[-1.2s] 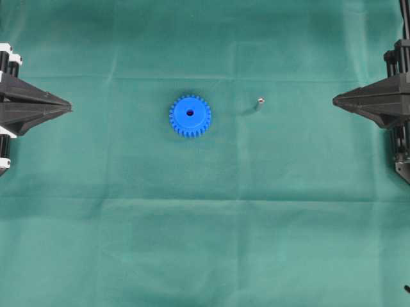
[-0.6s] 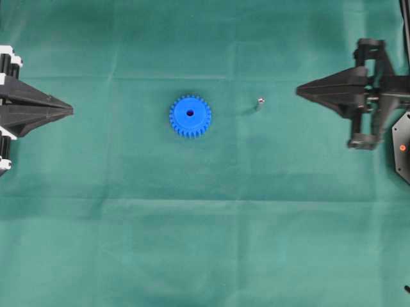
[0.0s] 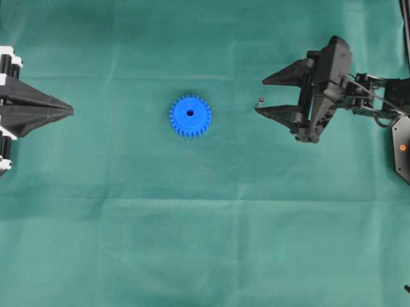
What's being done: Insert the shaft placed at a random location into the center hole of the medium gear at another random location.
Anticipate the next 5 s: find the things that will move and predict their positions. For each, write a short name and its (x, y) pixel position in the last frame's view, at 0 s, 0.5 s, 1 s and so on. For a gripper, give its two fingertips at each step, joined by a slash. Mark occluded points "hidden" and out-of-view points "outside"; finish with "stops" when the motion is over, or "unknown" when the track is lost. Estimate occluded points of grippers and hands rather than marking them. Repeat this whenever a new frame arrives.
small metal shaft: (259, 104) (259, 104) (259, 104) (260, 100) (251, 96) (228, 99) (208, 102) (195, 106) (189, 106) stops
robot's right gripper: (254, 111)/(261, 79) (251, 115)/(259, 86) (253, 101)/(254, 97) (253, 99)/(254, 94) (255, 90)/(256, 85) (243, 90)/(245, 85) (195, 98)/(196, 93) (180, 101)/(181, 96) stops

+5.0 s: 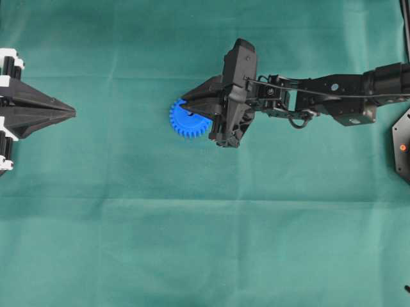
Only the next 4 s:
robot's right gripper: (178, 103)/(179, 98) (176, 104)/(177, 99) (178, 100)/(179, 95) (179, 103)/(181, 98) (180, 107)/(182, 102) (181, 111)/(182, 106) (181, 111)/(183, 106) (177, 122)/(184, 93) (185, 118)/(192, 87)

